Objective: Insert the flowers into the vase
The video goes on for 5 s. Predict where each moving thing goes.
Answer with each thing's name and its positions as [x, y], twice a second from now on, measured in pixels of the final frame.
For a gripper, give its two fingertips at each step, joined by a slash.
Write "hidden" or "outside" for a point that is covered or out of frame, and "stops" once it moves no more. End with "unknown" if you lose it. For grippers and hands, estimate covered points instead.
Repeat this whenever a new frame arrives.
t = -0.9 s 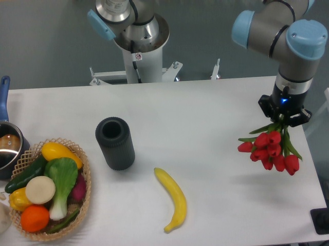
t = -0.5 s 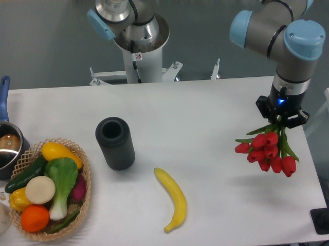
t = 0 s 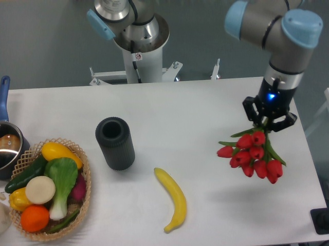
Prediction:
red tulip bouquet: [253, 152] [214, 139] [149, 121] [105, 92] [96, 98] [98, 104] [99, 110] [100, 115] [100, 119] [100, 121] [102, 119]
gripper: [260, 135]/[260, 135] [217, 130]/[217, 130] [154, 125]/[154, 125] [112, 100]/[112, 100] [100, 104]/[100, 104] [103, 109]/[103, 109] [104, 115]/[104, 115] [104, 119]/[104, 119] [105, 122]/[104, 121] [107, 127]/[102, 120] [136, 136]/[115, 112]

